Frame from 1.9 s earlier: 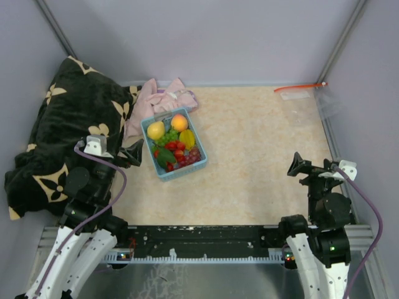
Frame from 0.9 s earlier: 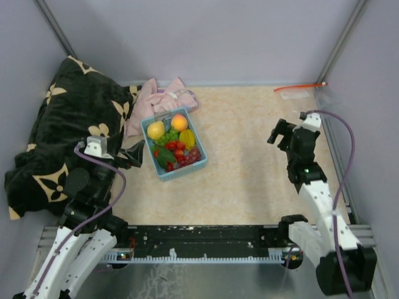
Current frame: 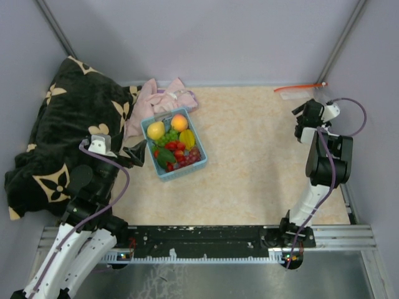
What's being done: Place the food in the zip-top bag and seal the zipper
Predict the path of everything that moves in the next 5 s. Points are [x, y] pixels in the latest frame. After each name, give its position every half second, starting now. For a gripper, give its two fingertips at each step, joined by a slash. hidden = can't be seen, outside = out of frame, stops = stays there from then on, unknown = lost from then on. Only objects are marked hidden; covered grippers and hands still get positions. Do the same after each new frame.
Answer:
clear zip-top bag with orange zipper: [309, 105] [309, 105] [304, 112] [295, 117] [279, 125] [258, 135] [243, 143] [233, 148] [231, 151] stops
robot's left gripper: [123, 135]/[146, 139] [124, 135]/[147, 140] [129, 135]/[151, 141] [138, 135]/[157, 141] [156, 142]/[171, 147] [170, 148]/[182, 151] [182, 150]/[191, 151] [189, 147]/[197, 147] [195, 152]/[203, 152] stops
robot's right gripper: [300, 111]/[310, 126] [300, 117]/[303, 121] [300, 117]/[301, 118] [292, 123]/[292, 123] [273, 136]/[274, 136] [255, 148]/[255, 147] [246, 157]/[246, 156] [238, 164]/[238, 163] [236, 166]/[236, 165] stops

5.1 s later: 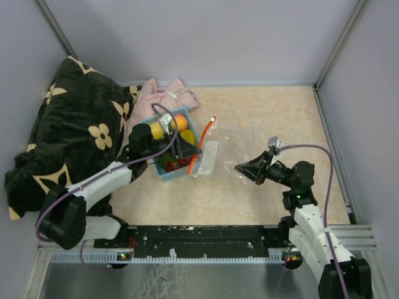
clear zip-top bag with orange zipper: [228, 151] [231, 155] [233, 157] [233, 158] [233, 158] [227, 157] [226, 156] [228, 157] [229, 159] [228, 163] [228, 165]
robot's left gripper: [197, 150]/[201, 151] [200, 159]/[204, 160] [200, 161]/[204, 162] [198, 165]/[204, 165] [200, 165]/[204, 166] [200, 163]/[200, 163] [198, 158]/[198, 158] [203, 156]/[203, 156] [205, 157]/[205, 157] stops
robot's right gripper: [235, 167]/[235, 166] [235, 167]/[235, 166] [234, 167]/[235, 167] [235, 167]/[235, 166] [234, 166]/[234, 166] [233, 168]/[236, 164] [241, 157]/[252, 154] [235, 155]/[248, 153] [208, 148]/[221, 148] [205, 148]/[214, 148] [209, 148]/[209, 148]

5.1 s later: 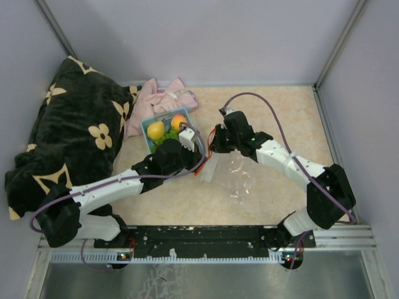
clear zip-top bag with orange zipper: [228, 165] [229, 162] [229, 166] [229, 167] [229, 167] [227, 167] [227, 169] [225, 164] [222, 155] [219, 146] [219, 141]
robot's left gripper: [206, 158]/[207, 158] [195, 149]/[204, 152] [196, 144]/[205, 147] [195, 148]/[201, 150] [194, 150]/[201, 151] [201, 156]/[201, 156] [204, 154]/[204, 154] [201, 154]/[201, 154] [196, 148]/[196, 148] [195, 143]/[198, 144] [201, 144]/[210, 146]
robot's right gripper: [209, 148]/[210, 148] [208, 149]/[208, 149] [206, 158]/[206, 157] [206, 158]/[207, 158] [206, 160]/[207, 160] [210, 159]/[211, 159] [208, 165]/[215, 161] [216, 165]/[218, 164] [231, 148]/[232, 148] [233, 132]/[233, 131] [227, 135]/[227, 134]

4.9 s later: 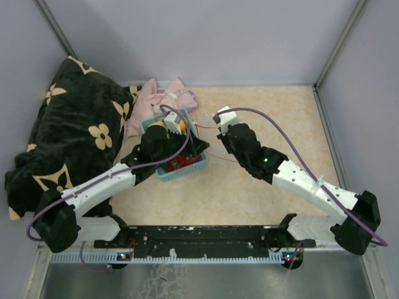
clear zip-top bag with orange zipper: [218, 141] [222, 145] [226, 147] [229, 148] [233, 146] stops
green grape bunch: hidden hidden hidden hidden hidden [167, 138] [167, 138] [167, 138] [166, 139] [162, 136] [162, 131]
robot's left gripper: [199, 142]/[209, 144] [202, 148]/[209, 149] [195, 147]/[201, 148] [199, 147]/[210, 150] [185, 137]/[198, 139] [183, 136]/[196, 136] [177, 136]/[191, 136] [165, 129]/[179, 129] [167, 136]/[178, 136] [168, 127]/[172, 127] [165, 119]/[169, 119]
robot's right gripper: [227, 134]/[228, 133] [235, 131]/[235, 131] [243, 134]/[243, 133] [239, 140]/[240, 139] stops

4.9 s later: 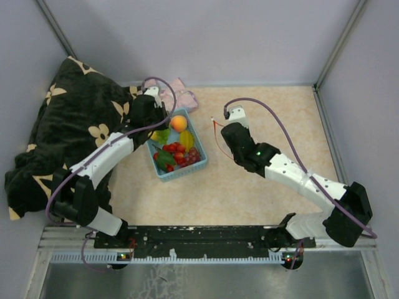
clear zip-top bag with orange zipper: [232, 144] [230, 144] [227, 146] [222, 149] [220, 151] [217, 151] [217, 153] [218, 154] stops
green grape bunch: [161, 131] [165, 129] [184, 129] [200, 132] [207, 140] [210, 149] [214, 159] [220, 163] [222, 163] stops
robot's left gripper: [165, 119]/[169, 119] [168, 116]/[170, 115] [187, 118]/[189, 118] [202, 118]/[204, 119] [210, 128]/[212, 129] [215, 141]/[217, 143] [219, 144]/[224, 152] [209, 140]/[219, 150] [185, 138]/[199, 145] [156, 136]/[173, 134] [149, 139]/[163, 135]
robot's right gripper: [239, 138]/[239, 138] [235, 138]/[236, 138] [230, 141]/[230, 140] [224, 142]/[224, 142] [222, 143]/[222, 143] [220, 139]/[221, 139] [219, 139]/[220, 138] [220, 138]/[221, 138] [224, 137]/[225, 137] stops

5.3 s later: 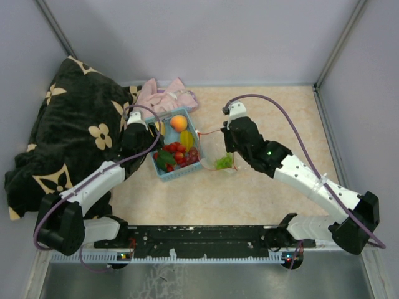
red lychee bunch with leaves: [170, 156] [170, 156] [170, 156] [169, 153] [171, 145] [187, 149] [201, 151] [207, 152] [210, 155] [214, 161] [211, 156]
robot's left gripper: [150, 140]/[162, 136] [153, 142]/[163, 139] [159, 146]/[165, 144] [161, 137]/[161, 137] [160, 129]/[160, 129] [169, 128]/[170, 128] [193, 135]/[193, 136] [201, 137]/[201, 137] [207, 142]/[207, 142] [213, 148]/[213, 148] [207, 135]/[207, 135]
robot's right gripper: [226, 136]/[227, 136] [227, 136]/[227, 135] [226, 135]/[227, 135] [226, 135]/[226, 135] [226, 135]/[226, 135] [225, 136]/[226, 135] [225, 136]/[225, 136] [224, 136]/[225, 136] [222, 138]/[223, 138] [220, 137]/[221, 137] [216, 141]/[216, 141]

